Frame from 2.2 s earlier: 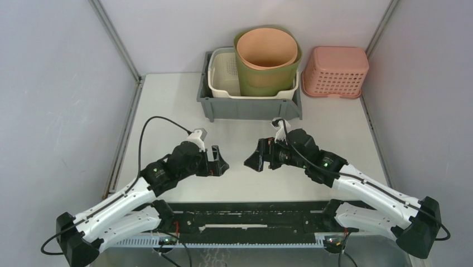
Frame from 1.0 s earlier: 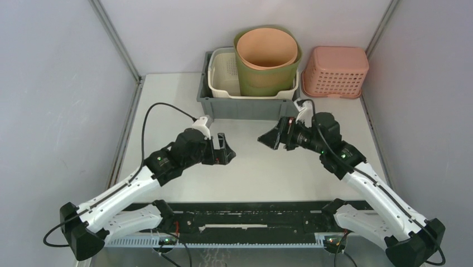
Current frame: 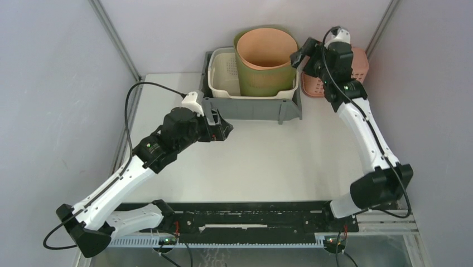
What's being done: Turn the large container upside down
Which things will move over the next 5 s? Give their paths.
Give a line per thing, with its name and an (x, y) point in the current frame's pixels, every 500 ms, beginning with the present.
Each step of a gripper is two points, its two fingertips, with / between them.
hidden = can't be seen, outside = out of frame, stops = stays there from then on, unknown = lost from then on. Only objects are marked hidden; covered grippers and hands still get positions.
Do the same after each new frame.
orange bucket: (266, 55) (266, 55) (263, 56) (257, 58) (251, 61) (244, 65) (241, 66) (243, 48) (260, 42) (278, 94) (282, 136)
tall green basket: (267, 63) (267, 63) (264, 64) (258, 65) (251, 68) (244, 70) (240, 71) (239, 52) (254, 45) (270, 94) (276, 136)
cream perforated basket: (253, 74) (253, 74) (253, 74) (251, 75) (249, 78) (246, 81) stops
grey crate: (250, 88) (250, 88) (250, 88) (249, 89) (247, 91) (246, 93) stops
robot's left gripper: (211, 126)/(231, 126) (210, 132)/(229, 132) (209, 135)/(229, 135) (208, 137)/(227, 137) (207, 138)/(226, 139) (206, 138)/(225, 138) (205, 138)/(224, 139) (204, 138)/(223, 138) (201, 139)/(220, 139) (193, 141)/(212, 140) (195, 147)/(215, 146)
robot's right gripper: (293, 55)/(311, 62) (285, 55)/(303, 62) (275, 65)/(293, 71) (272, 67)/(289, 73) (270, 70)/(279, 73) (270, 76)/(272, 77) (269, 75)/(272, 76) (272, 58)/(275, 59) (294, 42)/(296, 43) (315, 91)/(317, 91) (313, 140)/(316, 140)

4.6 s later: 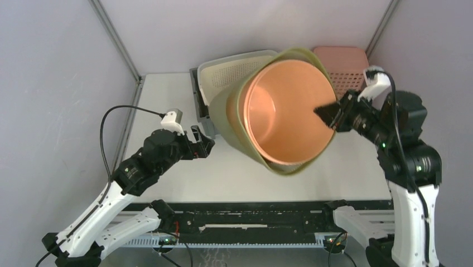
orange bucket: (282, 112) (282, 145) (269, 148) (261, 148) stops
tall green basket: (274, 111) (277, 145) (267, 148) (260, 148) stops
grey crate: (245, 96) (245, 96) (245, 96) (245, 96) (245, 96) (245, 96) (244, 92) (242, 87) stops
robot's left gripper: (193, 142)/(213, 141) (196, 146)/(215, 145) (197, 147)/(217, 146) (197, 146)/(217, 145) (200, 148)/(220, 146) (200, 142)/(218, 135) (195, 135)/(210, 125) (191, 123)/(205, 112) (189, 120)/(206, 110) (191, 157)/(208, 150) (211, 170)/(228, 166)
robot's right gripper: (317, 108)/(320, 108) (313, 144)/(316, 144) (299, 142)/(302, 142) (289, 134)/(294, 133) (276, 126)/(293, 124) (276, 121)/(298, 119) (287, 118)/(308, 118) (295, 122)/(316, 125) (308, 117)/(330, 123) (308, 118)/(327, 125) (292, 131)/(309, 137)

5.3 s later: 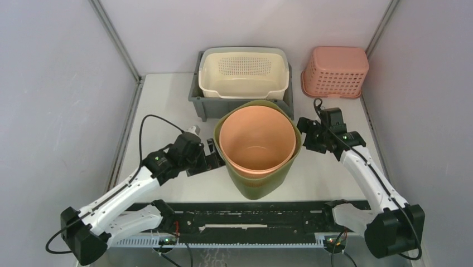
orange bucket: (257, 145) (254, 135) (250, 128) (247, 120) stops
tall green basket: (258, 148) (254, 141) (251, 134) (247, 126) stops
robot's left gripper: (206, 169)/(224, 163) (205, 145)/(222, 136) (201, 135)/(218, 126) (197, 134)/(214, 124) (196, 134)/(213, 125) (193, 150)/(208, 143) (199, 165)/(213, 159) (200, 168)/(215, 163) (197, 170)/(213, 167) (199, 167)/(214, 164) (196, 135)/(213, 134)
robot's right gripper: (288, 142)/(306, 147) (283, 156)/(301, 160) (277, 149)/(294, 153) (274, 124)/(291, 128) (277, 122)/(296, 126) (278, 147)/(296, 149) (271, 162)/(289, 160) (275, 156)/(292, 155) (270, 148)/(287, 146) (271, 148)/(287, 146) (268, 118)/(285, 116)

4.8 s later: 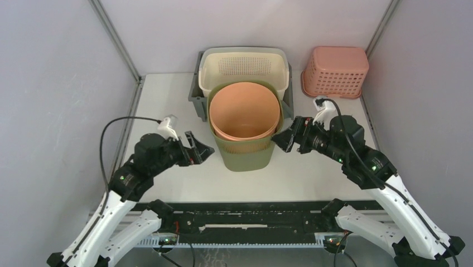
robot's left gripper: (197, 151)/(213, 150) (201, 123)/(218, 120) (203, 114)/(218, 111) (210, 120)/(226, 118) (214, 124)/(231, 123) (218, 126)/(235, 124) (219, 129)/(235, 128) (216, 130)/(233, 128) (206, 120)/(222, 117) (204, 119)/(213, 117) (203, 115)/(203, 115)
robot's right gripper: (272, 137)/(288, 136) (256, 96)/(274, 92) (265, 83)/(278, 81) (260, 88)/(271, 83) (258, 90)/(268, 85) (259, 89)/(268, 85) (260, 88)/(265, 85) (264, 89)/(266, 89) (272, 101)/(274, 101) (271, 103)/(272, 103) (269, 104)/(270, 103)

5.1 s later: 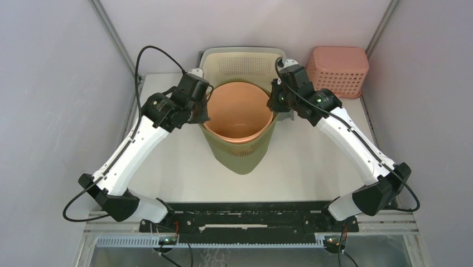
orange bucket: (239, 119) (238, 113) (237, 104) (236, 94) (232, 84) (251, 75) (278, 84) (300, 95) (297, 115) (293, 129) (289, 135)
tall green basket: (239, 125) (238, 125) (239, 124) (239, 122) (239, 122) (239, 122) (239, 122) (238, 122) (233, 122) (229, 122) (226, 122)
robot's left gripper: (203, 115)/(203, 115) (201, 110)/(201, 110) (197, 98)/(197, 98) (193, 95)/(193, 95) (187, 89)/(187, 89) (202, 78)/(202, 78) (237, 78)/(237, 78) (258, 88)/(258, 88) (260, 112)/(260, 112) (260, 122)/(260, 122) (257, 125)/(257, 125)
robot's right gripper: (269, 104)/(270, 104) (270, 101)/(272, 101) (273, 90)/(275, 90) (274, 83)/(276, 83) (276, 75)/(278, 75) (294, 73)/(295, 72) (319, 80)/(321, 80) (335, 97)/(336, 97) (330, 118)/(332, 118) (327, 136)/(328, 136) (321, 143)/(322, 143)

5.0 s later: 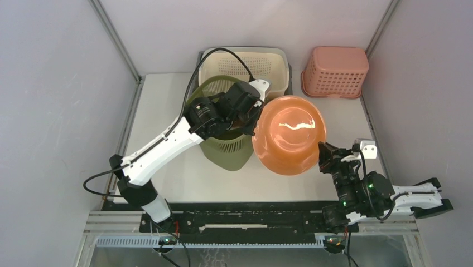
orange bucket: (289, 136) (282, 143) (287, 147) stops
robot's left gripper: (257, 126)/(257, 126) (252, 131)/(252, 131) (258, 130)/(260, 131) (257, 127)/(264, 130) (255, 125)/(262, 128) (264, 124)/(271, 128) (265, 129)/(272, 132) (255, 127)/(263, 131) (240, 127)/(247, 131) (200, 114)/(220, 116) (163, 107)/(186, 103)
robot's right gripper: (320, 143)/(322, 143) (308, 150)/(316, 150) (308, 151)/(321, 150) (306, 153)/(319, 150) (305, 155)/(317, 152) (325, 145)/(329, 150) (327, 144)/(333, 149) (315, 131)/(326, 127) (253, 92)/(275, 73) (286, 85)/(307, 87) (294, 117)/(313, 119)

